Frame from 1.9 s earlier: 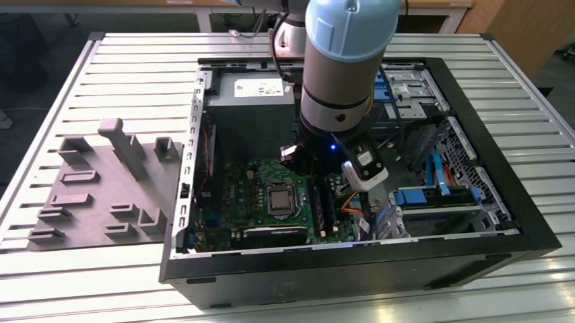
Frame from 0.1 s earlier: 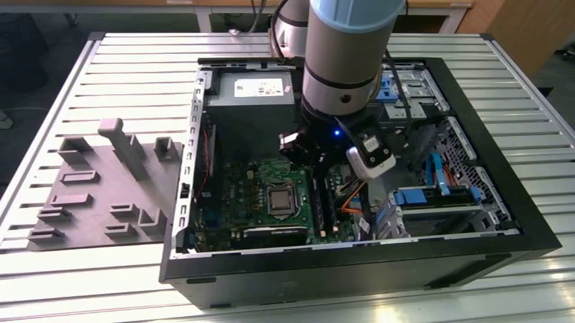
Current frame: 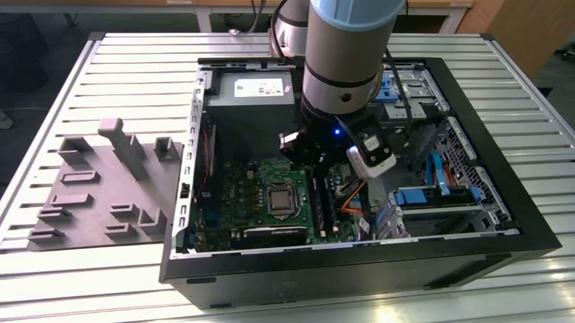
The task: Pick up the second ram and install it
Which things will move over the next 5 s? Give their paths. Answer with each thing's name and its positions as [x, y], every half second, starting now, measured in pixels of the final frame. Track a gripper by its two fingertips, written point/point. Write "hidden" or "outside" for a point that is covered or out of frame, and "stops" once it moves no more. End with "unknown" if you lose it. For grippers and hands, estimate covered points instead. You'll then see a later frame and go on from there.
gripper: [324, 174]/[315, 174] [324, 174]/[315, 174] [321, 174]/[317, 174] [319, 174]/[319, 174] [320, 174]/[319, 174] [319, 173]/[319, 173] [319, 171]/[319, 171] [319, 169]/[318, 170] [318, 167]/[318, 167] stops

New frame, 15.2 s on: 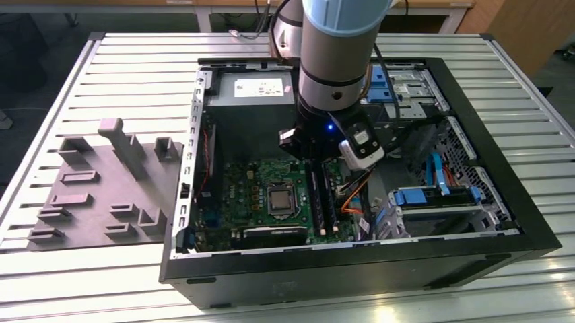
gripper: [316, 168]/[315, 168] [316, 171]/[316, 171] [317, 174]/[317, 174] [317, 178]/[317, 178] [318, 181]/[318, 181] [319, 185]/[318, 185] [319, 188]/[319, 188] [320, 192]/[320, 193] [321, 197]/[320, 197] [321, 200]/[321, 200] [322, 202]/[321, 202]

